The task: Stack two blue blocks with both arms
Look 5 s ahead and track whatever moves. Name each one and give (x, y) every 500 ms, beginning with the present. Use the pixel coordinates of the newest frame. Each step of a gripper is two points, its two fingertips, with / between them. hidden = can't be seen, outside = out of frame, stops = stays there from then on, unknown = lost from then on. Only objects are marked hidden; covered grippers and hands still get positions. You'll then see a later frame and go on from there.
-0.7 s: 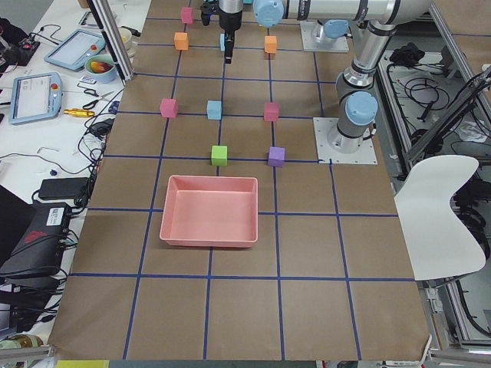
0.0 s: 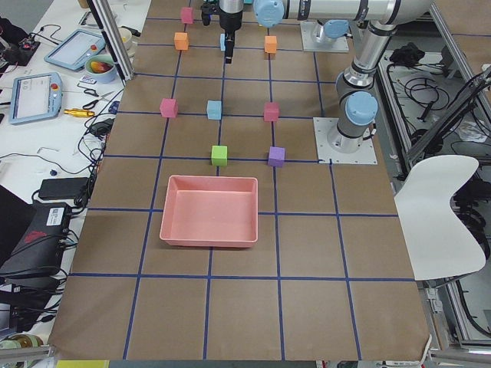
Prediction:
light blue block: (214, 110) (214, 110) (214, 110) (214, 110) (214, 110) (214, 110) (214, 110) (214, 109) (213, 107) (213, 102) (214, 97)
left gripper: (228, 64)/(229, 53) (224, 71)/(224, 60) (219, 78)/(220, 67) (214, 91)/(215, 80) (209, 109)/(210, 96) (210, 112)/(211, 100) (210, 116)/(212, 104) (211, 117)/(212, 106) (210, 113)/(211, 104) (209, 109)/(211, 99) (211, 103)/(212, 94)
right gripper: outside outside outside outside (218, 16)/(219, 7) (221, 27)/(221, 18) (223, 38)/(223, 29) (224, 46)/(224, 37) (222, 46)/(223, 39) (228, 51)/(228, 44) (236, 59)/(236, 51)

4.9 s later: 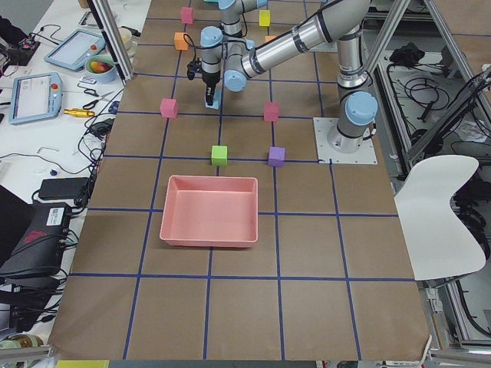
light blue block: (213, 99) (217, 93) (222, 87) (226, 82) (230, 78) (237, 72) (243, 67) (248, 63) stops
left gripper: (209, 105)/(211, 96) (215, 99)/(216, 90) (220, 93)/(221, 84) (223, 88)/(224, 80) (227, 84)/(227, 75) (234, 78)/(234, 70) (241, 73)/(241, 64) (246, 70)/(246, 61) (246, 72)/(246, 62) (239, 67)/(239, 56) (230, 63)/(231, 52)
right gripper: (235, 57)/(235, 49) (239, 65)/(239, 58) (244, 74)/(244, 66) (246, 72)/(246, 64) (246, 65)/(246, 56) outside outside outside outside outside outside

